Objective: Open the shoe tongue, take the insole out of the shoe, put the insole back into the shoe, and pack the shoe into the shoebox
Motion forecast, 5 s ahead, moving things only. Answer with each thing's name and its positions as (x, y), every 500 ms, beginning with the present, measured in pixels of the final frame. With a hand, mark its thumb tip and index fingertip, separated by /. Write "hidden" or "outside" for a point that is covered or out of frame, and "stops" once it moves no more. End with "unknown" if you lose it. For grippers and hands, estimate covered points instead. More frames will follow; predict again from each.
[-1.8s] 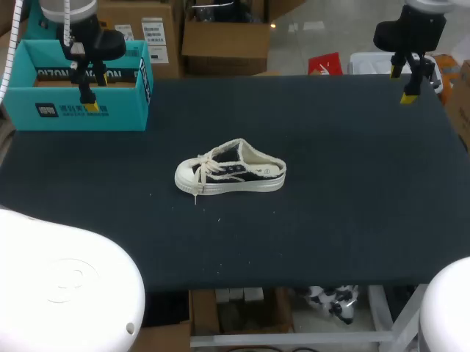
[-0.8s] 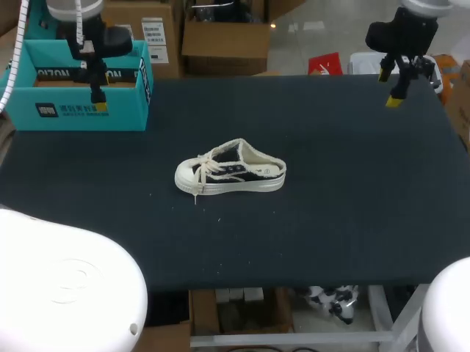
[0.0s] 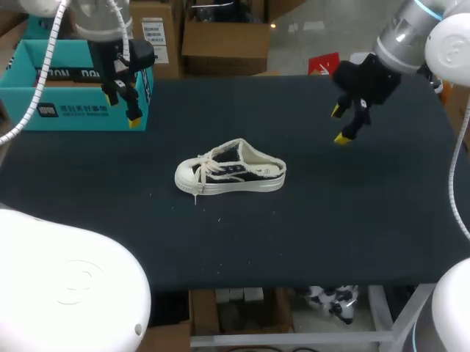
robot's left gripper: (124, 109) (131, 113) (159, 123) (177, 130) (187, 134) (192, 135) (196, 137) (197, 140) (203, 141) (221, 139) (230, 147)
robot's right gripper: (339, 125) (336, 127) (308, 146) (294, 162) (281, 169) (279, 171) (278, 172) (270, 176) (266, 176) stops

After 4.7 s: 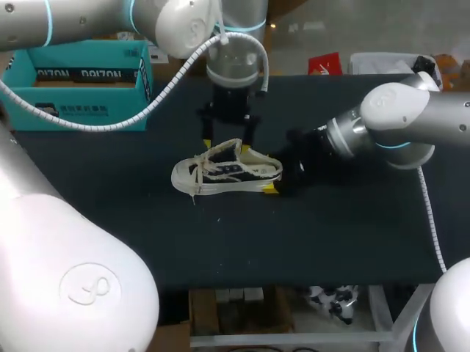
robot's left gripper: (225, 143) (233, 149) (231, 152) (214, 147) (190, 151) (192, 155) (203, 126) (208, 127) (230, 133) (234, 149) (233, 169)

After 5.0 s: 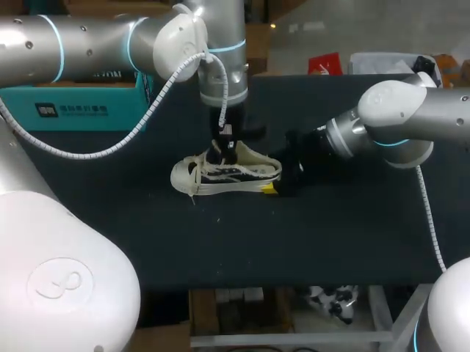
blue and white insole: (230, 174) (230, 174) (230, 174) (230, 174) (230, 174) (230, 172) (230, 172) (231, 170) (235, 164) (236, 153) (236, 139)
robot's left gripper: (233, 169) (230, 180) (230, 181) (230, 181) (232, 177) (231, 168) (234, 165) (236, 164) (239, 156) (238, 151) (241, 128)

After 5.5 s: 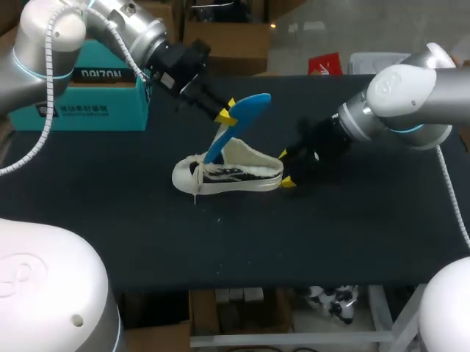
black and white canvas shoe: (228, 170) (228, 170) (228, 170) (228, 170) (228, 170) (230, 171) (236, 171) (235, 176) stops
blue and white insole: (235, 126) (201, 127) (161, 144) (146, 159) (141, 166) (150, 163) (175, 144) (200, 127) (201, 126) (194, 127) (195, 125)
hand on the left: outside outside outside outside outside outside outside (234, 44)/(225, 50) (245, 30)/(238, 38) (262, 63)/(256, 70) outside
robot's left gripper: (234, 114) (201, 115) (158, 132) (141, 147) (136, 156) (144, 155) (176, 130) (202, 113) (200, 113) (195, 116) (195, 112)
robot's right gripper: (283, 170) (280, 144) (255, 140) (242, 143) (238, 150) (240, 151) (251, 154) (250, 166) (254, 166) (255, 165) (264, 161)

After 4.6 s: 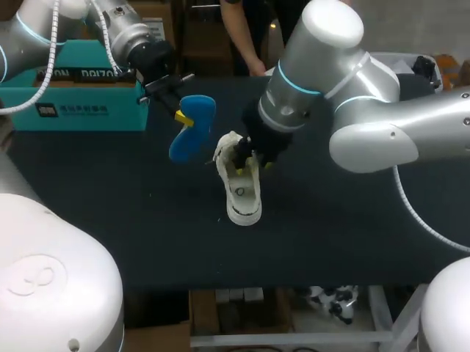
blue and white insole: (192, 128) (195, 125) (198, 127) (211, 132) (213, 130) (214, 128) (215, 125) (220, 136) (234, 158) (239, 167) (244, 175)
hand on the left: (265, 73)/(260, 78) outside outside outside outside outside outside outside (260, 73)/(254, 78) (282, 49)/(279, 57) (303, 24)/(303, 36)
robot's left gripper: (193, 115) (195, 112) (196, 112) (210, 119) (209, 119) (213, 120) (213, 113) (218, 122) (232, 145) (244, 157) (248, 165)
robot's right gripper: (254, 165) (268, 162) (275, 165) (284, 152) (289, 156) (286, 161) (286, 161) (284, 159) (274, 170) (269, 175) (268, 175)

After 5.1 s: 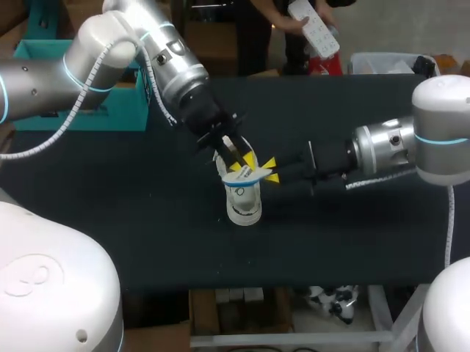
blue and white insole: (245, 177) (246, 181) (247, 183) (254, 187) (257, 193) (259, 196) (255, 191) (252, 190) (249, 189) (245, 190) (245, 189)
hand on the left: (308, 19)/(308, 32) (311, 27)/(308, 45) (315, 22)/(315, 42) (308, 22)/(311, 42) (305, 23)/(310, 44) (303, 25)/(309, 46) (302, 23)/(309, 45) outside outside outside outside
robot's left gripper: (249, 166) (249, 171) (247, 174) (215, 150) (199, 138) (204, 135) (203, 141) (206, 153) (211, 164) (228, 176) (235, 178)
robot's right gripper: (267, 175) (267, 178) (265, 179) (272, 185) (268, 189) (269, 191) (267, 186) (266, 187) (263, 190) (257, 190) (259, 190)

